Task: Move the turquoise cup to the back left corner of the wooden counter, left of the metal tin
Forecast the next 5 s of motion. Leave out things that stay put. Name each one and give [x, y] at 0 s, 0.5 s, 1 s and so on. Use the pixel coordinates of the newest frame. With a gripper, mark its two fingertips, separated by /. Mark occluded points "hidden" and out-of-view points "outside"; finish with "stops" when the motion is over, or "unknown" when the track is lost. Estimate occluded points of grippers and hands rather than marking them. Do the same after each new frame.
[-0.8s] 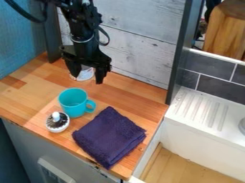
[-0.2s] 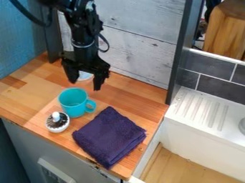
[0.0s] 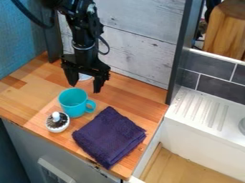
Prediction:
turquoise cup: [75, 103] [75, 103] [75, 102] [75, 98] [74, 93] [68, 86] [35, 71] [14, 62] [31, 68] [40, 67] [35, 63]
black robot gripper: [73, 86]/[96, 93] [74, 92]/[98, 97] [73, 96]/[98, 100] [77, 93]/[94, 97] [80, 91]/[90, 94] [75, 86]/[80, 89] [43, 71]/[48, 74] [21, 62]/[27, 65] [37, 68]/[42, 70] [46, 67]/[50, 70] [34, 62]/[44, 65]

